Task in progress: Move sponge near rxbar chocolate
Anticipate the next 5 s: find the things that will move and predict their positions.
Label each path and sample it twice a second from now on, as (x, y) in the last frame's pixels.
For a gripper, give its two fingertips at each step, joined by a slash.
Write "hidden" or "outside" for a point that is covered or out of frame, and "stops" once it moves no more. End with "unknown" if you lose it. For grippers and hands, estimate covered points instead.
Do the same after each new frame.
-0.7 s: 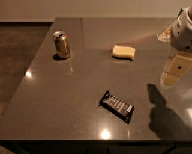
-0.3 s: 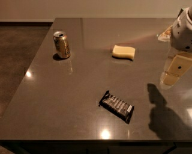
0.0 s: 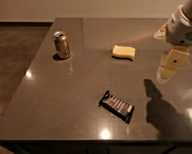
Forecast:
yellow sponge: (124, 53) (124, 53) (124, 53) (124, 53) (124, 53) (123, 53) (123, 54) (125, 51) (126, 55) (126, 66) (125, 80)
robot gripper: (161, 80)/(155, 36) (148, 68)/(143, 32) (139, 63)/(135, 32) (131, 62)/(129, 35) (127, 61)/(127, 37) (127, 61)/(127, 41) (127, 59)/(127, 49) (130, 56)/(129, 46) (131, 62)/(130, 51) (132, 73)/(131, 61) (131, 88)/(128, 74)

